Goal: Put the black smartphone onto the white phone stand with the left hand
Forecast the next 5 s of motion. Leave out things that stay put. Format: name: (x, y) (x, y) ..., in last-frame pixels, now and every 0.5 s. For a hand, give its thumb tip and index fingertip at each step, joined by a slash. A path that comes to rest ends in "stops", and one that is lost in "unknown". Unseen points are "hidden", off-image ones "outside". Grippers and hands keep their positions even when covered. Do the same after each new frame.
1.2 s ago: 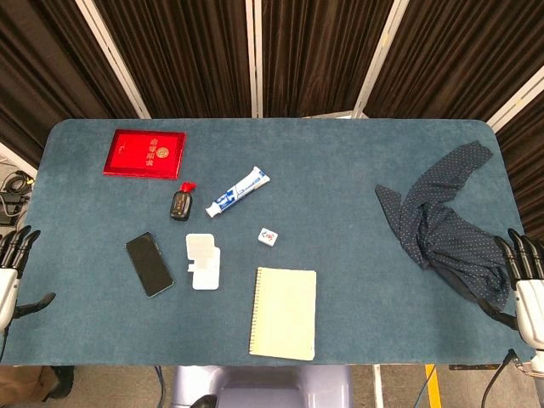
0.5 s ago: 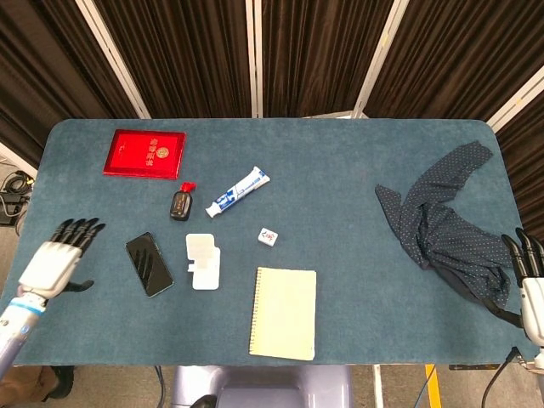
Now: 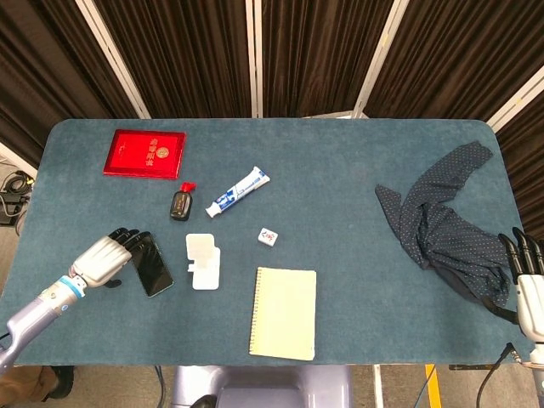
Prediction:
black smartphone: (150, 264) (149, 265) (147, 268) (141, 253) (157, 216) (193, 220) (200, 229) (199, 233) (201, 236) stops
left robot hand: (121, 282)/(146, 244) (134, 285)/(166, 252) (133, 284)/(164, 258) (129, 272)/(157, 245) (150, 237)/(178, 217) (184, 242)/(216, 229) (188, 248)/(223, 240) (186, 252)/(221, 244) (188, 254)/(224, 246) (186, 254)/(229, 244) (184, 253)/(235, 243)
right robot hand: (482, 298)/(499, 235) (482, 298)/(501, 234) (482, 298)/(501, 234) (480, 297)/(498, 235) (483, 298)/(503, 235) (488, 298)/(509, 235) stops

